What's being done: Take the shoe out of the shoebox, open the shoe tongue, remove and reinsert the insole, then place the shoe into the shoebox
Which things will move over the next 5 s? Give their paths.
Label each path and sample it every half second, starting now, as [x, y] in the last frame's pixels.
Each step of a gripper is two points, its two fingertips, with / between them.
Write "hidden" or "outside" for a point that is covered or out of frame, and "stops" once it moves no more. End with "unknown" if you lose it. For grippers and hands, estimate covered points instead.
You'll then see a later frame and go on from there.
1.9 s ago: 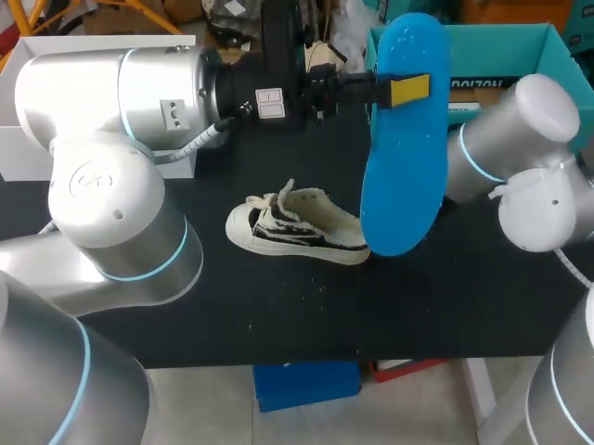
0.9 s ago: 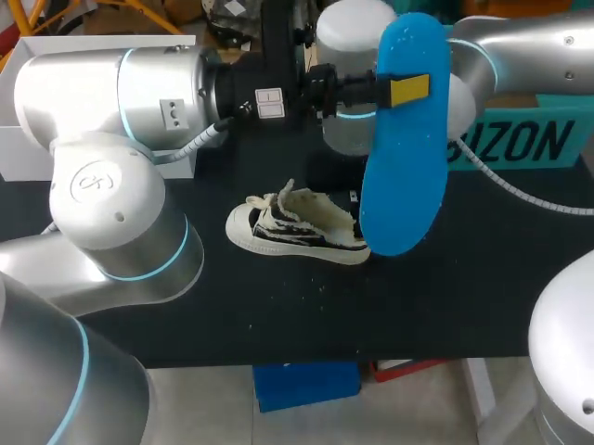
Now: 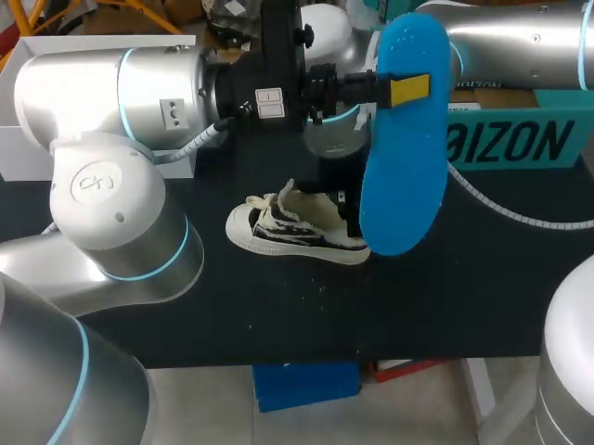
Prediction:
robot's right gripper: [357, 239]/[357, 203] [355, 234]/[359, 197] [357, 235]/[362, 198] [357, 238]/[363, 200] [361, 242]/[366, 205] [365, 241]/[370, 206] [376, 236]/[382, 199] [360, 235]/[364, 197] [338, 224]/[339, 193] [322, 226]/[323, 194] [311, 230]/[314, 199]

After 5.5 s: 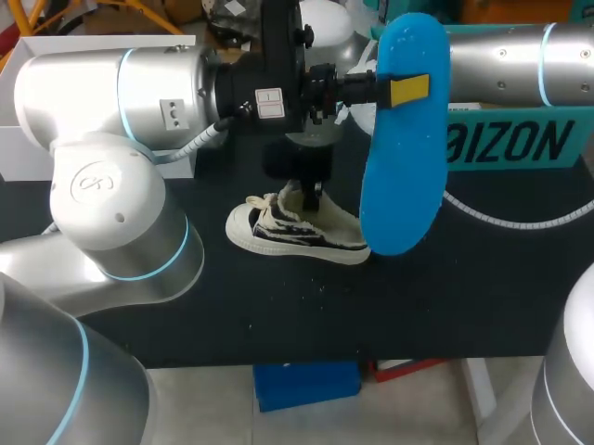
black and cream canvas shoe: [298, 227] [298, 209] [306, 190] [306, 192] [301, 205] [301, 222] [307, 222] stops
robot's right gripper: [309, 217]/[310, 212] [308, 206]/[309, 205] [322, 169]/[322, 169] [323, 177]/[324, 177] [322, 196]/[323, 196] [317, 214]/[319, 214] [302, 193]/[337, 200] [314, 169]/[356, 186] [328, 157]/[364, 182] [346, 153]/[368, 185] [357, 151]/[367, 183]

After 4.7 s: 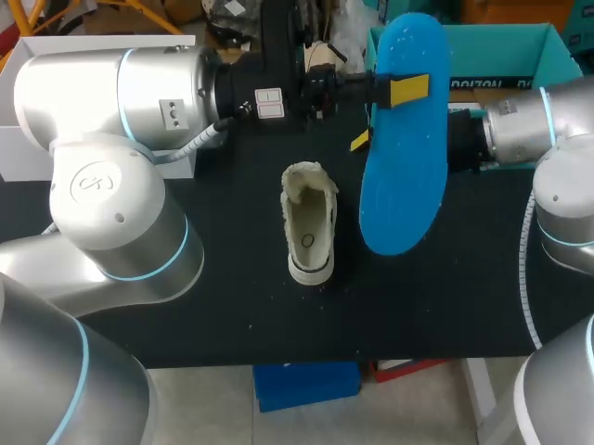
blue and white insole: [407, 137] [408, 143] [400, 157] [386, 175] [371, 187] [355, 192] [343, 201] [336, 213] [330, 210] [325, 206] [324, 207]
robot's left gripper: [426, 80]/[427, 83] [426, 80]/[427, 83] [427, 139]/[428, 145] [424, 146]/[425, 153] [409, 188]/[409, 195] [376, 187]/[375, 193] [374, 199]/[373, 205] [353, 222]/[351, 227] [353, 220]/[351, 225] [345, 230]/[343, 234] [344, 244]/[343, 246]
robot's right gripper: [351, 150]/[367, 183] [360, 155]/[368, 187] stops

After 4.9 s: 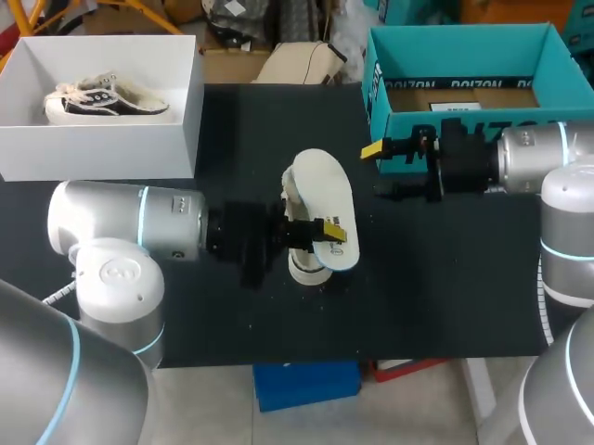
blue and white insole: [326, 209] [319, 201] [316, 197] stops
robot's left gripper: [345, 238]/[343, 241] [335, 245]/[335, 247] [331, 227]/[331, 229] [333, 229]/[332, 231] [332, 228]/[332, 231] [332, 229]/[332, 231] [332, 229]/[332, 231] [329, 227]/[321, 239] [313, 215]/[284, 242] [314, 212]/[274, 237] [340, 199]/[291, 218]
robot's right gripper: [361, 156]/[370, 188] [361, 156]/[370, 188] [361, 156]/[370, 188] [349, 166]/[356, 197] [326, 172]/[332, 202] [314, 170]/[320, 199] [311, 183]/[312, 190] stops

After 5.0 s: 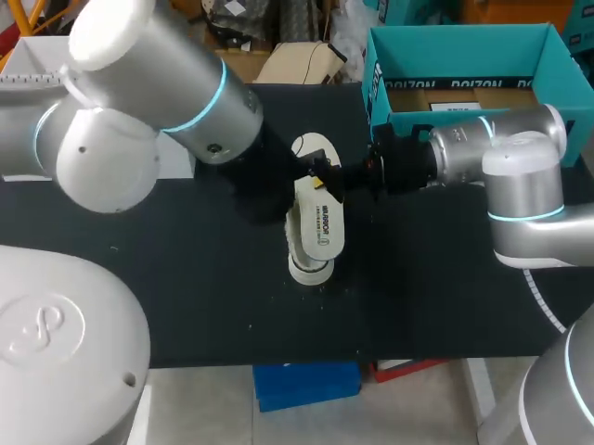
robot's left gripper: [340, 199]/[291, 218] [343, 205]/[287, 214] [350, 210]/[294, 213] [345, 184]/[291, 186] [325, 151]/[273, 153] [319, 129]/[269, 130] [322, 115]/[275, 116] [335, 118]/[287, 119] [353, 149]/[301, 152] [360, 183]/[306, 189] [364, 195]/[309, 207]

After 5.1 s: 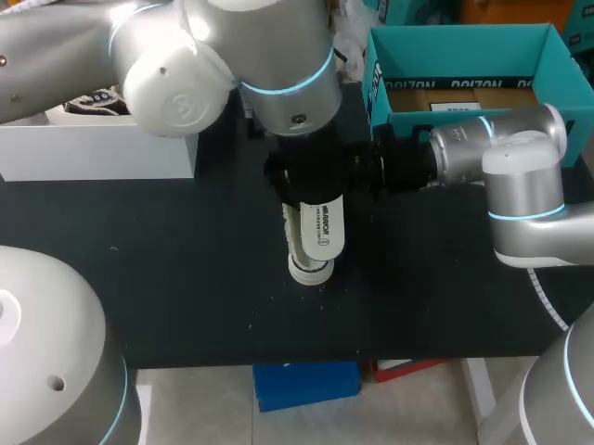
blue and white insole: [317, 196] [317, 196] [317, 196] [317, 196] [317, 196] [317, 196] [317, 196] [320, 196] [314, 205] [303, 220] [302, 232]
robot's left gripper: [360, 192]/[305, 206] [328, 187]/[279, 207] [306, 195]/[267, 222] [290, 190]/[274, 225] [287, 200]/[283, 224] [295, 198]/[297, 218] [316, 198]/[316, 205] [325, 197]/[325, 199] [320, 204]/[319, 206] [307, 224]/[305, 227] [308, 233]/[306, 236]
robot's right gripper: [312, 185]/[312, 187] [312, 185]/[312, 187] [312, 185]/[312, 187] [312, 185]/[312, 187] [312, 185]/[312, 187] [312, 185]/[312, 187] [312, 185]/[312, 187] [313, 185]/[314, 187] [322, 166]/[330, 188] [352, 167]/[369, 197] [356, 167]/[377, 194]

